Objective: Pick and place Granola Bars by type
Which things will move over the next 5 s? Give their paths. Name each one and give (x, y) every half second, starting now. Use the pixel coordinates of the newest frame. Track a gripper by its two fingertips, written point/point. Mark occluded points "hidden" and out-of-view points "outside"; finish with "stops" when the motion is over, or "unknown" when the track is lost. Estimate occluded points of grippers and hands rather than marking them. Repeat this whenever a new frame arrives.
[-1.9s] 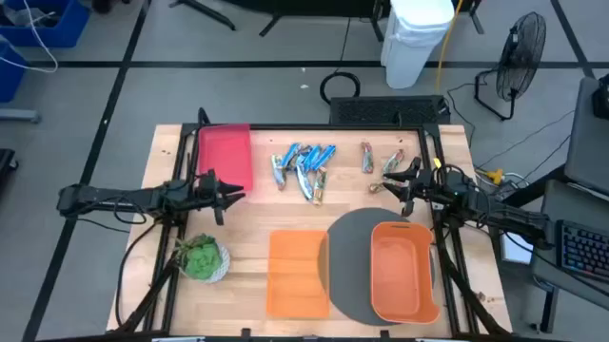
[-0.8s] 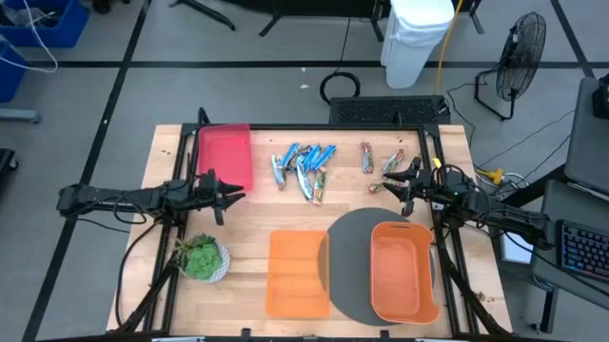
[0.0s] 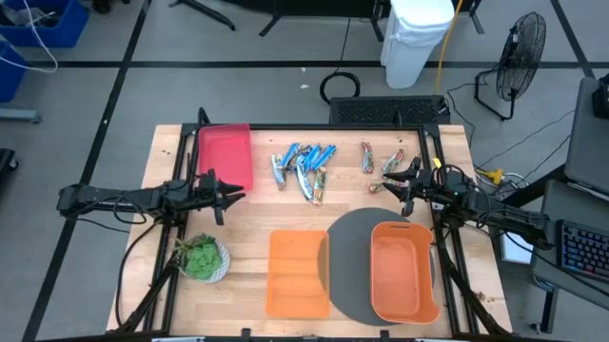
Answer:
robot's right gripper: (382, 184)/(384, 177) (382, 184)/(384, 177) (382, 184)/(384, 177) (382, 184)/(384, 177) (385, 177)/(386, 171) (390, 163)/(395, 159) (394, 154)/(402, 150) (397, 158)/(408, 155) (395, 151)/(407, 151) (394, 157)/(407, 157) (390, 155)/(400, 156)

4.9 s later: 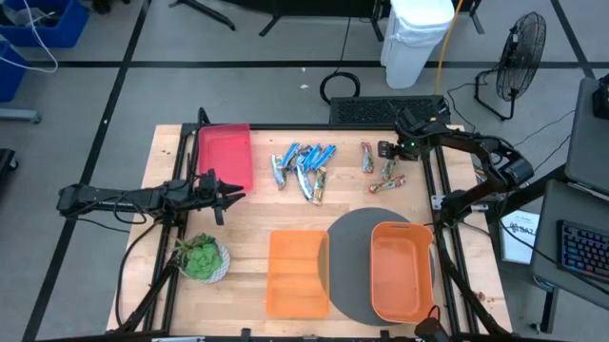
granola bar in printed wrapper: (391, 164) (390, 164) (386, 162) (375, 155) (368, 171) (369, 205) (382, 213) (408, 205) (396, 221) (381, 237) (382, 244)
robot's right gripper: (389, 154)/(400, 155) (391, 158)/(397, 158) (387, 158)/(387, 158) (376, 144)/(376, 144) (367, 161)/(367, 161) (367, 206)/(367, 206) (383, 207)/(383, 207) (411, 201)/(411, 201) (393, 215)/(393, 215) (380, 233)/(380, 233) (384, 255)/(384, 255)

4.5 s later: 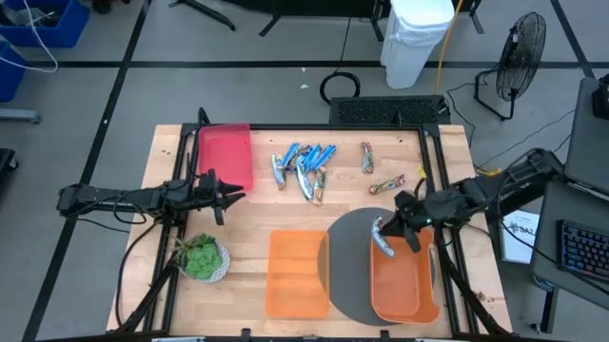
granola bar in printed wrapper: (381, 237) (382, 244) (383, 252) (384, 258) stops
robot's right gripper: (380, 233)/(380, 233) (384, 255)/(384, 255) (385, 251)/(385, 251) (385, 251)/(385, 251) (378, 258)/(381, 253) (373, 257)/(372, 249) (377, 167)/(382, 161) (379, 138)/(384, 134) (369, 154)/(379, 147) (360, 152)/(371, 145) (361, 157)/(372, 151)

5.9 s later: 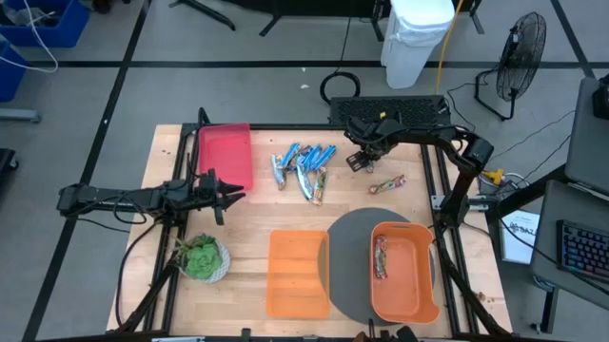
granola bar in printed wrapper: (367, 158) (369, 159) (371, 159) (375, 156) (380, 154) (385, 162) (388, 167) (384, 173) (387, 192) (398, 215) (408, 238)
robot's right gripper: (366, 159)/(374, 154) (372, 162)/(375, 160) (373, 161)/(374, 161) (370, 152)/(370, 151) (381, 158)/(381, 158) (395, 170)/(395, 170) (389, 168)/(390, 167) (379, 170)/(379, 169) (386, 200)/(386, 200) (409, 224)/(409, 224) (407, 248)/(407, 248)

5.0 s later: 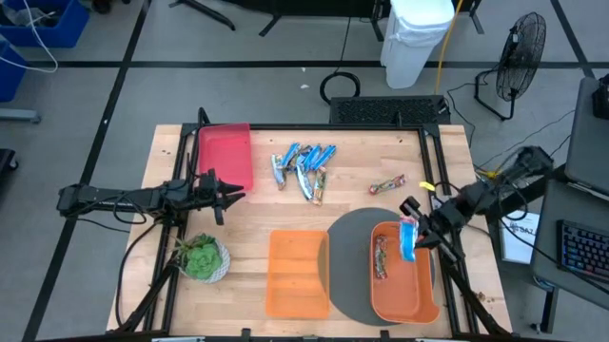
granola bar in printed wrapper: (408, 238) (393, 250) (402, 259) (406, 258) (410, 257) (414, 256) (407, 253) (404, 253) (403, 254) (402, 254) (397, 256)
robot's right gripper: (407, 248)/(407, 248) (393, 261)/(393, 261) (401, 267)/(401, 267) (398, 266)/(398, 265) (415, 266)/(415, 266) (416, 268)/(416, 268) (407, 260)/(407, 259) stops

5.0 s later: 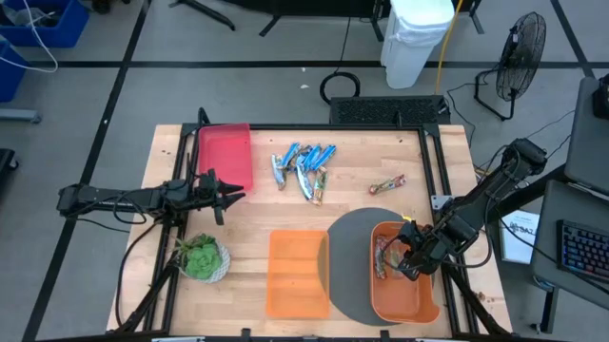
robot's right gripper: (404, 262)/(407, 259) (396, 272)/(398, 267) (390, 247)/(390, 241) (395, 184)/(398, 177) (399, 164)/(404, 157) (392, 143)/(398, 137) (389, 146)/(393, 140) (385, 175)/(388, 166) (379, 186)/(383, 176) (377, 191)/(380, 182) (377, 193)/(381, 184)

